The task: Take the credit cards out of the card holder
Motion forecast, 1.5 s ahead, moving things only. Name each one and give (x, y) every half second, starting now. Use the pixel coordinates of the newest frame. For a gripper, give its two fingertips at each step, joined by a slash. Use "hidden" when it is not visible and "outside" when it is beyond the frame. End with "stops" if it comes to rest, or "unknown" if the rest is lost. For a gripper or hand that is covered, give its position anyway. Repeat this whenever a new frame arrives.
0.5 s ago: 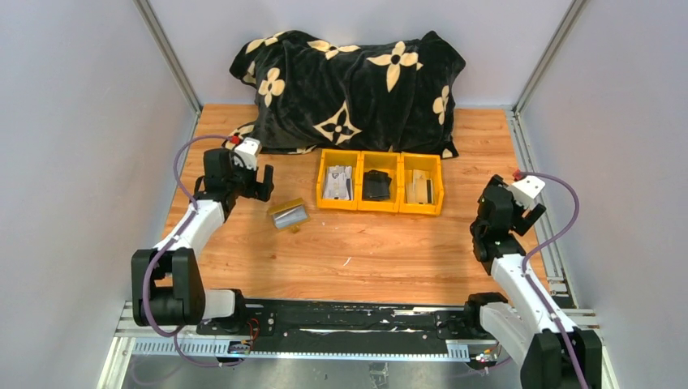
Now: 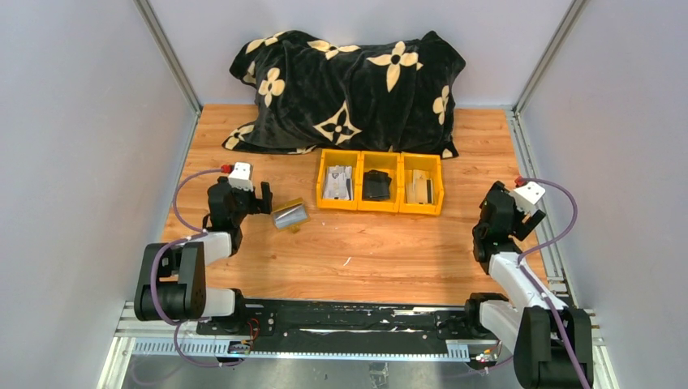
robot's right gripper: (503, 198)/(529, 218) (477, 202)/(504, 214) (460, 195)/(489, 200) (459, 195)/(489, 200)

